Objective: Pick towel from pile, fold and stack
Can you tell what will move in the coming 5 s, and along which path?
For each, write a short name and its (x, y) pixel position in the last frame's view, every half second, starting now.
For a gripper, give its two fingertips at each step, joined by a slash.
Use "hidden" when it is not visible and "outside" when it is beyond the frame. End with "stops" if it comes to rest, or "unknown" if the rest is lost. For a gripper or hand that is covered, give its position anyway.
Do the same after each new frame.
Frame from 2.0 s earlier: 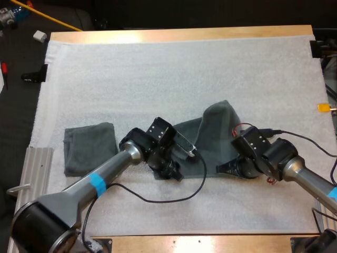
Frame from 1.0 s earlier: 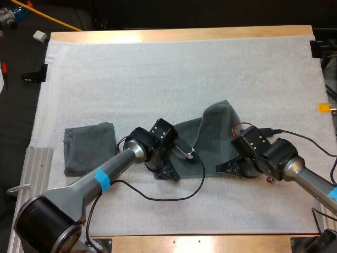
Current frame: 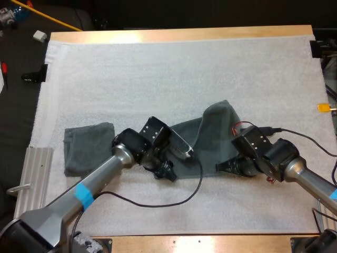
left gripper: (175, 180)/(171, 165) (176, 181)/(171, 169) (176, 182)/(174, 179) (175, 183)/(172, 178) (173, 183)/(168, 169) (174, 183)/(169, 170) (174, 184)/(172, 178) (173, 185)/(172, 182) (172, 185)/(169, 177) (173, 186)/(168, 175) (172, 188)/(171, 185)

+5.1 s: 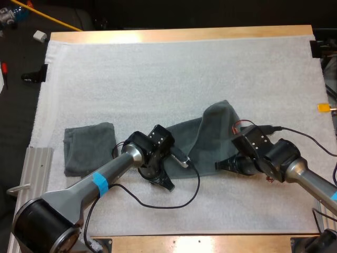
dark gray towel: (203, 147) (203, 147) (203, 145) (203, 144) (203, 144) (203, 145) (203, 145) (204, 154) (203, 167) (198, 185) (199, 168)
left gripper: (172, 189)/(171, 187) (172, 188)/(171, 186) (171, 186)/(169, 181) (173, 185)/(168, 170) (174, 187)/(170, 177) (173, 188)/(170, 183) (171, 189)/(169, 186) (162, 189)/(161, 188) (153, 192)/(152, 190) (148, 198)/(147, 196) (165, 152)/(164, 151)
right gripper: (215, 166)/(216, 167) (215, 166)/(216, 167) (217, 165)/(218, 166) (217, 165)/(218, 166) (217, 166)/(219, 167) (219, 166)/(220, 167) (220, 166)/(221, 167) (230, 170)/(231, 171) (238, 179)/(239, 180) (235, 196)/(236, 197) (210, 153)/(211, 154)

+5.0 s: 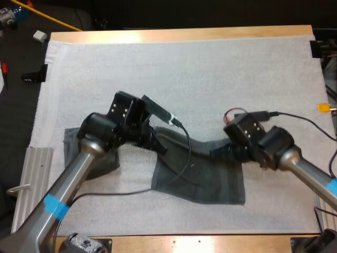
dark gray towel: (199, 168) (199, 159) (200, 154) (201, 150) stops
left gripper: (165, 152)/(164, 151) (166, 132)/(166, 130) (169, 124)/(168, 122) (167, 119)/(165, 110) (156, 129)/(155, 115) (142, 164)/(142, 148) (132, 201)/(133, 183) (133, 214)/(135, 200) (134, 213)/(136, 200) (135, 213)/(137, 200) (136, 209)/(140, 194)
right gripper: (210, 153)/(211, 154) (217, 130)/(218, 131) (217, 115)/(218, 116) (220, 109)/(226, 105) (233, 120)/(241, 118) (242, 155)/(250, 153) (246, 190)/(253, 189) (237, 204)/(244, 208) (231, 193)/(237, 201) (227, 185)/(231, 191) (227, 186)/(228, 188)

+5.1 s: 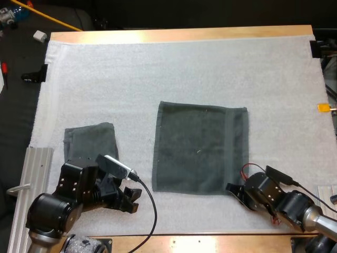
dark gray towel: (201, 149) (201, 149) (201, 149) (201, 149) (201, 151) (201, 157) (202, 162) (202, 158) (202, 148) (203, 144) (202, 142)
left gripper: (136, 208)/(141, 192) (149, 194)/(148, 188) (159, 186)/(154, 185) (163, 188)/(159, 187) (165, 192)/(162, 190) (163, 197)/(161, 196) (162, 203)/(160, 201) (165, 188)/(164, 187) (167, 164)/(166, 164) (165, 150)/(164, 150) (163, 143)/(162, 143)
right gripper: (227, 187)/(228, 188) (228, 187)/(229, 188) (228, 187)/(229, 188) (228, 187)/(229, 188) (228, 189)/(229, 190) (226, 194)/(227, 196) (225, 200)/(226, 201) (230, 180)/(230, 182) (239, 151)/(238, 153) (244, 135)/(243, 137) (242, 128)/(242, 129)

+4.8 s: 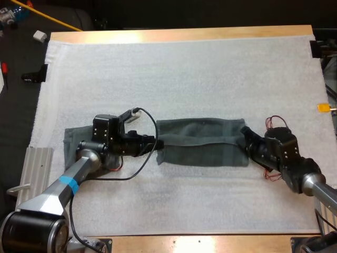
dark gray towel: (202, 142) (202, 142) (202, 142) (202, 142) (202, 142) (202, 142) (202, 142) (202, 142) (202, 142) (203, 143) (211, 143)
left gripper: (164, 144)/(163, 144) (165, 139)/(159, 139) (169, 131)/(156, 133) (163, 133)/(150, 135) (154, 149)/(143, 151) (146, 174)/(136, 176) (145, 178)/(134, 181) stops
right gripper: (243, 129)/(243, 131) (242, 123)/(239, 128) (237, 118)/(237, 127) (239, 119)/(242, 129) (247, 129)/(252, 139) (258, 149)/(265, 157) (251, 145)/(258, 151) (243, 139)/(250, 143) (238, 141)/(244, 142) (229, 143)/(236, 144) (237, 137)/(240, 141)

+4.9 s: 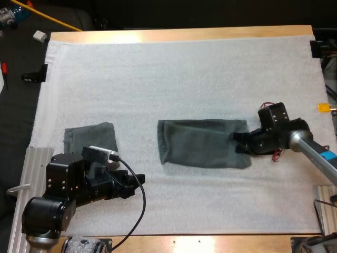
dark gray towel: (204, 143) (240, 142) (231, 145) (223, 147) (222, 147) (222, 148) (219, 150) stops
left gripper: (144, 179)/(134, 181) (145, 179)/(135, 182) (146, 180)/(135, 182) (146, 180)/(135, 182) (146, 180)/(135, 182) (146, 180)/(135, 182) (146, 180)/(135, 182) (146, 180)/(135, 182) (146, 180)/(135, 182) (148, 176)/(137, 178) (168, 162)/(156, 164)
right gripper: (233, 137)/(236, 141) (251, 141)/(252, 142) (226, 145)/(227, 146) (205, 147)/(207, 148) (202, 143)/(205, 148) (190, 149)/(194, 155) (183, 155)/(186, 162) (193, 156)/(201, 161) (217, 163)/(227, 167) (244, 167)/(249, 178) (249, 167)/(251, 180)

